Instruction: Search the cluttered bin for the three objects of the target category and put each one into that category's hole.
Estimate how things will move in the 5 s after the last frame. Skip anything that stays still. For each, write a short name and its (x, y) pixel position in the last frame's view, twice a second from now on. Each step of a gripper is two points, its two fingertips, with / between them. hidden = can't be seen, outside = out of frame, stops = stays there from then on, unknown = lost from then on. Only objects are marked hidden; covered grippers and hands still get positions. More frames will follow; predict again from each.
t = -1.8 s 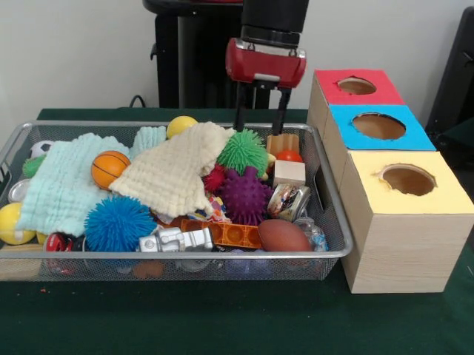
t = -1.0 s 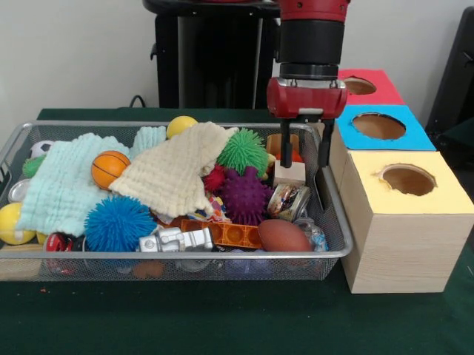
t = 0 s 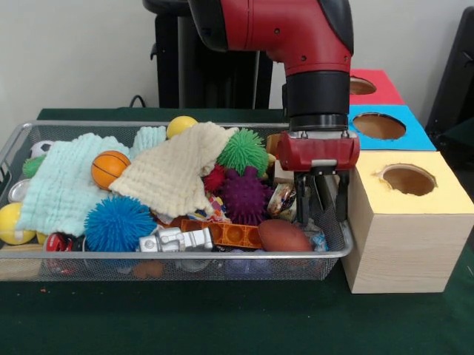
brown toy football: (285, 241) (284, 241) (284, 241) (281, 239) (277, 236) (273, 231) (272, 231) (273, 234) (273, 234) (273, 234) (268, 235)
gripper: (335, 221)/(307, 222) (328, 233)/(300, 235) (326, 236)/(298, 237) (322, 240)/(293, 239) (309, 238)/(281, 235) (299, 236)/(271, 230) (294, 223)/(267, 216) (305, 206)/(278, 200) (313, 207)/(286, 202) (319, 213)/(291, 210) (319, 224)/(291, 224)

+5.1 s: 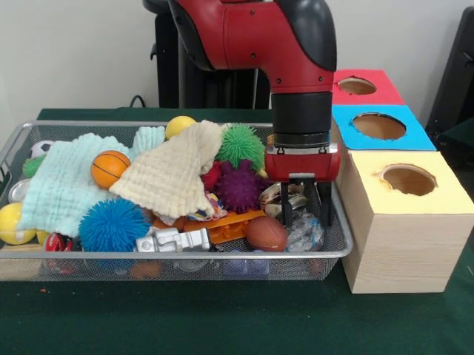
crushed clear plastic bottle: (304, 234) (301, 237) (301, 241) (301, 244) (310, 222) (319, 195) (340, 160) (378, 125) (412, 102) (422, 95) (398, 93)
brown toy football: (267, 235) (263, 236) (263, 236) (264, 235) (271, 238) (277, 240) stops
gripper: (318, 226)/(290, 226) (317, 241)/(288, 242) (318, 256)/(306, 257) (318, 255)/(307, 255) (328, 224)/(323, 224) (335, 184)/(329, 184) (351, 146)/(344, 146) (391, 106)/(385, 107) (432, 79)/(426, 80) (438, 77)/(433, 79) (409, 80)/(404, 81)

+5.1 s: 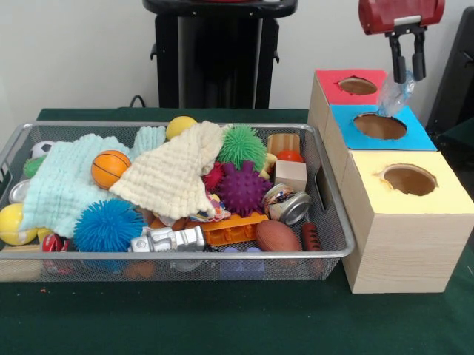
crushed clear plastic bottle: (396, 93) (387, 99) (393, 101) (387, 107) (386, 107) (385, 105) (382, 102) (379, 104) (382, 111) stops
gripper: (412, 80)/(407, 81) (400, 87)/(396, 88) (412, 92)/(407, 93) (418, 93)/(391, 97) (409, 98)/(383, 102) (386, 103)/(379, 104) (376, 100)/(376, 100) (372, 104)/(372, 104) (359, 136)/(359, 136) (361, 144)/(361, 144) (370, 127)/(370, 127)

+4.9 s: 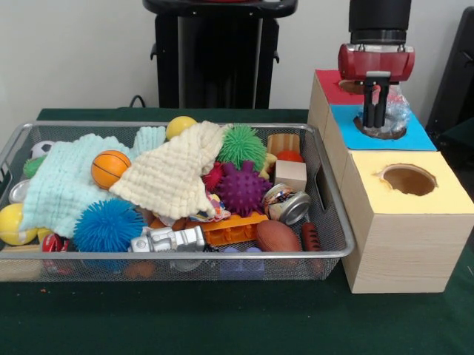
gripper: (373, 124)/(373, 124) (381, 114)/(381, 114) (382, 112)/(382, 112) (376, 109)/(376, 109) (388, 103)/(388, 103) (386, 112)/(386, 112) (380, 140)/(380, 140) (380, 148)/(380, 148) (395, 139)/(395, 139) (403, 121)/(403, 121) (428, 89)/(428, 89)

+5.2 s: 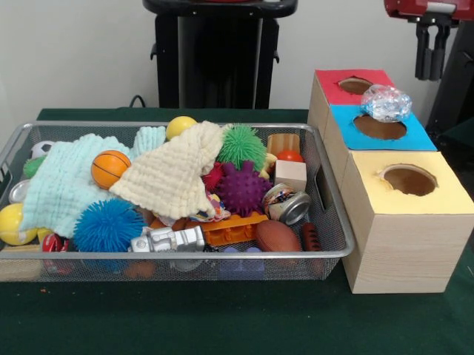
gripper: (427, 81)/(427, 81) (396, 64)/(396, 64) (367, 78)/(367, 78) (349, 89)/(349, 89) (344, 84)/(344, 84) (348, 78)/(348, 78) (353, 76)/(353, 76) (367, 75)/(367, 75) (379, 77)/(379, 77) stops

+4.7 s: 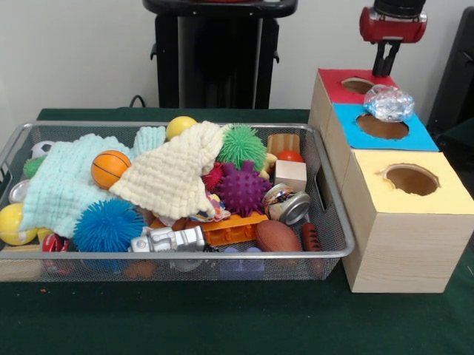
crushed clear plastic bottle: (389, 103) (388, 103) (387, 103) (387, 103) (387, 103) (387, 103) (389, 103) (393, 106) (393, 107) (395, 111) (398, 113)
gripper: (378, 77)/(378, 77) (391, 76)/(391, 76) (407, 78)/(407, 78) (410, 80)/(410, 80) (408, 83)/(408, 83) (397, 81)/(397, 81) (387, 83)/(387, 83) (377, 92)/(377, 92) (376, 93)/(376, 93) (379, 94)/(379, 94) (390, 98)/(390, 98)

